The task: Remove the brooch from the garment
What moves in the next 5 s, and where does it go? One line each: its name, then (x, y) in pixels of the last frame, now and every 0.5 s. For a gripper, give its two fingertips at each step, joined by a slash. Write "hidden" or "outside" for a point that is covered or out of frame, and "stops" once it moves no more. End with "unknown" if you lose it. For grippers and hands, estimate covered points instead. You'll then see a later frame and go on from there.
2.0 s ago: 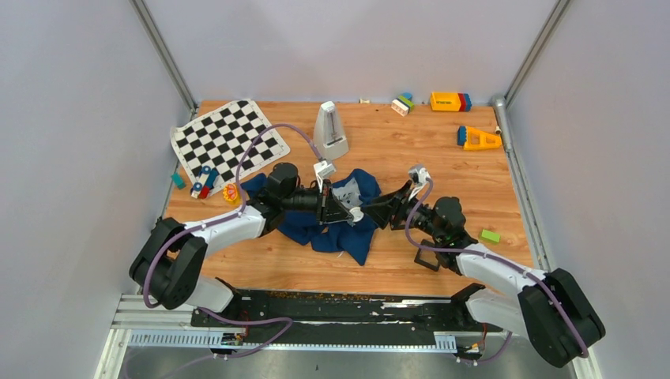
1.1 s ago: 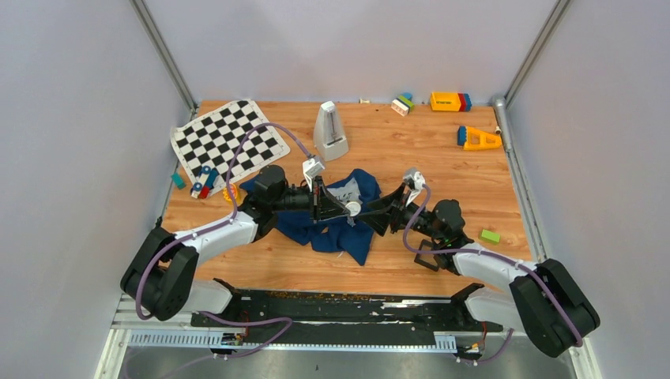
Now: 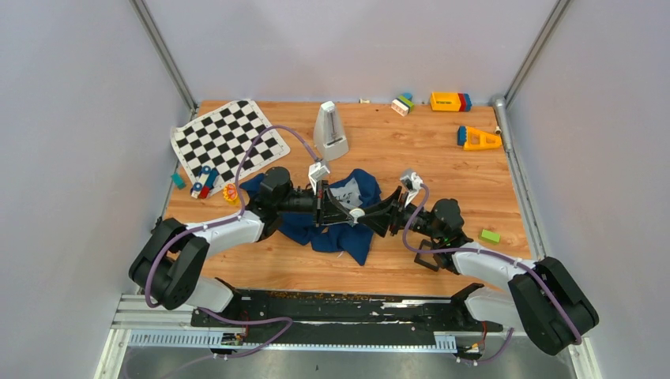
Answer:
round white brooch: (357, 214) (357, 215) (357, 214) (357, 214) (357, 212) (357, 210) (357, 210) (355, 214) (339, 213) (315, 202) (297, 193)
robot's left gripper: (354, 219)/(354, 219) (355, 220)/(355, 220) (355, 220)/(355, 220) (355, 220)/(355, 220) (355, 217)/(355, 217) (355, 215)/(355, 215) (355, 215)/(355, 215) (357, 216)/(357, 216) (333, 213)/(333, 213) (305, 206)/(305, 206) (285, 198)/(285, 198)
robot's right gripper: (358, 217)/(362, 210) (357, 215)/(360, 210) (356, 217)/(360, 210) (356, 215)/(359, 210) (357, 211)/(360, 207) (358, 207)/(361, 204) (358, 208)/(363, 203) (369, 197)/(381, 193) (386, 192)/(396, 194) (384, 205)/(393, 206) (387, 216)/(394, 216)

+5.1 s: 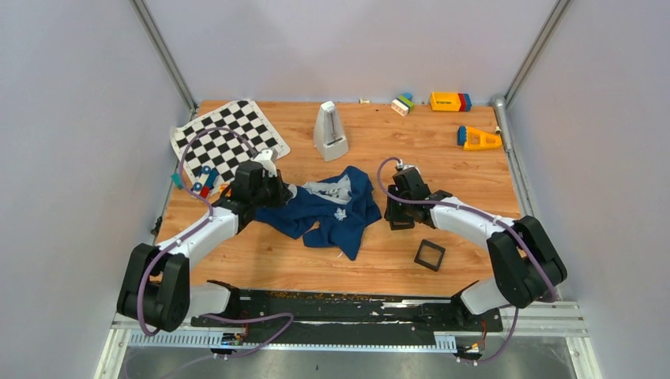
dark blue garment: (320, 210) (320, 210) (316, 209) (312, 207) (309, 204) (303, 197) (297, 194) stops
round white brooch: (292, 191) (305, 190) (331, 203) (356, 216) (357, 215) hidden hidden hidden hidden hidden hidden
sparkly leaf-shaped brooch: (340, 214) (340, 214) hidden hidden hidden (327, 199) stops
black square display box: (401, 218) (399, 219) (391, 229) (384, 239) (382, 241) stops
robot's left gripper: (291, 194)/(291, 194) (301, 193)/(301, 193) (318, 198)/(318, 198) (353, 222)/(353, 222) (360, 225)/(360, 225) (336, 206)/(336, 206) (356, 220)/(356, 220) (365, 231)/(365, 231) (370, 233)/(370, 233) (373, 237)/(373, 238) (373, 240)/(375, 252)
robot's right gripper: (386, 216)/(393, 217) (388, 216)/(392, 216) (385, 213)/(387, 213) (380, 230)/(381, 230) (385, 228)/(386, 229) (386, 229)/(386, 229) stops

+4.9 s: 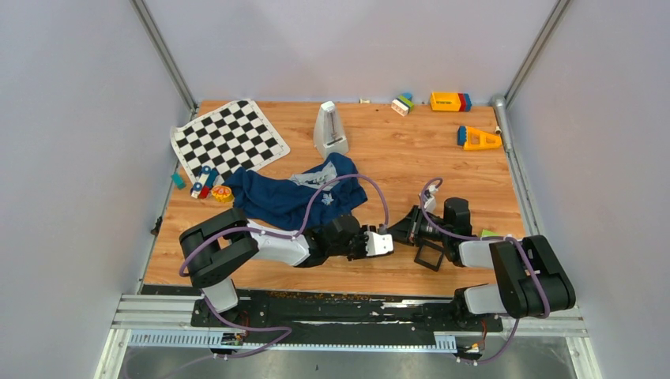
round white brooch: hidden hidden (393, 225) (402, 208) (406, 202) hidden hidden hidden hidden hidden hidden
black square display box: (379, 244) (379, 242) (393, 225) (402, 208) (406, 201) (406, 201) (406, 201) (406, 201) hidden (406, 201) (406, 201)
robot's left gripper: (373, 239)/(374, 249) (373, 239)/(375, 254) (352, 207)/(359, 219) (325, 193)/(336, 202) (311, 195)/(323, 201) (303, 193)/(318, 198) (288, 192)/(314, 197) (293, 196)/(317, 201) (300, 198)/(321, 203) (313, 197)/(331, 204) (311, 200)/(324, 204)
robot's right gripper: (382, 232)/(382, 233) (384, 229)/(384, 229) (388, 217)/(389, 217) (396, 200)/(397, 200) (393, 196)/(404, 199) (351, 196)/(367, 196) (333, 198)/(352, 195) (333, 196)/(345, 194) (335, 199)/(337, 199) (330, 200)/(331, 199) (324, 199)/(329, 197)

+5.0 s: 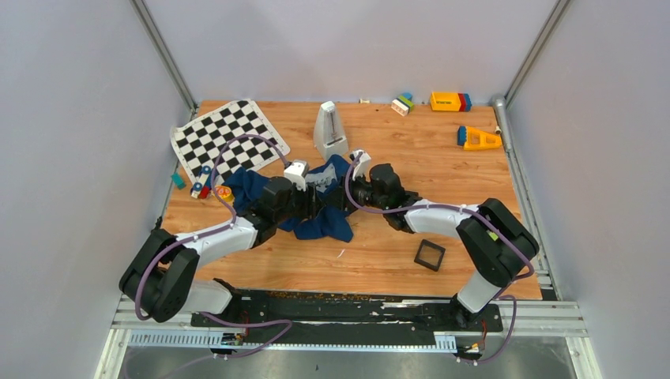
sparkly leaf-shaped brooch: (321, 203) (321, 204) (322, 205) (319, 204) (316, 201) (321, 198) (334, 201) (337, 204) (337, 205) (333, 201) (316, 197)
robot's left gripper: (310, 199)/(322, 202) (304, 196)/(317, 199) (313, 203)/(324, 205) (319, 205)/(319, 205) (314, 200)/(314, 200) (317, 199)/(317, 199) (332, 200)/(332, 200) (335, 204)/(335, 204) (334, 204)/(334, 204) (330, 201)/(330, 201) (312, 197)/(312, 197)
robot's right gripper: (324, 200)/(327, 198) (327, 204)/(329, 203) (329, 210)/(329, 210) (326, 209)/(327, 209) (333, 205)/(333, 205) (334, 205)/(348, 203) (339, 201)/(347, 197) (339, 203)/(342, 201) stops

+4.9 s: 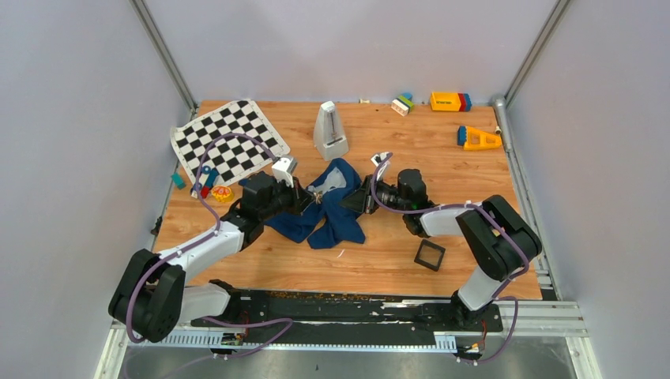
sparkly leaf-shaped brooch: (317, 197) (304, 199) (307, 201) (308, 201) (308, 200) (305, 196) (307, 193) (321, 194) (336, 198) (343, 204) (346, 209)
robot's left gripper: (314, 197)/(314, 197) (301, 198)/(301, 198) (304, 200)/(304, 200) (307, 200)/(307, 200) (305, 200)/(305, 200) (301, 200)/(301, 200) (302, 195)/(302, 195) (315, 194)/(315, 194) (330, 198)/(330, 198) (336, 202)/(336, 202) (341, 208)/(341, 208)
robot's right gripper: (339, 203)/(340, 202) (337, 204)/(343, 202) (323, 206)/(328, 204) (327, 207)/(327, 206) (334, 199)/(334, 199) (339, 196)/(347, 193) (340, 201)/(361, 194) (345, 200)/(365, 191) (354, 203)/(364, 197) (352, 209)/(359, 202) (351, 212)/(357, 204)

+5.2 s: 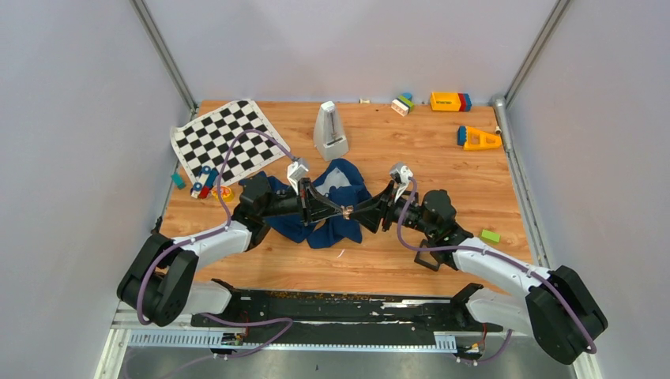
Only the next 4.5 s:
dark blue garment: (312, 205) (312, 205) (312, 205) (312, 205) (312, 205) (312, 205) (312, 205) (313, 205) (309, 202) (298, 197)
sparkly leaf-shaped brooch: (347, 213) (347, 215) (347, 215) (347, 216) (347, 217) (349, 216) (351, 214) (348, 216) (338, 218) (330, 213)
robot's left gripper: (342, 211)/(342, 211) (344, 213)/(344, 213) (344, 214)/(344, 214) (346, 215)/(346, 215) (346, 215)/(346, 215) (346, 212)/(346, 212) (345, 215)/(345, 215) (348, 214)/(348, 214) (330, 214)/(330, 214) (329, 208)/(329, 208)
robot's right gripper: (350, 214)/(355, 206) (349, 214)/(354, 207) (349, 215)/(352, 210) (348, 214)/(350, 211) (348, 213)/(350, 211) (350, 210)/(352, 207) (351, 209)/(358, 202) (377, 202)/(391, 204) (412, 230)/(425, 237) (409, 239)/(421, 245)

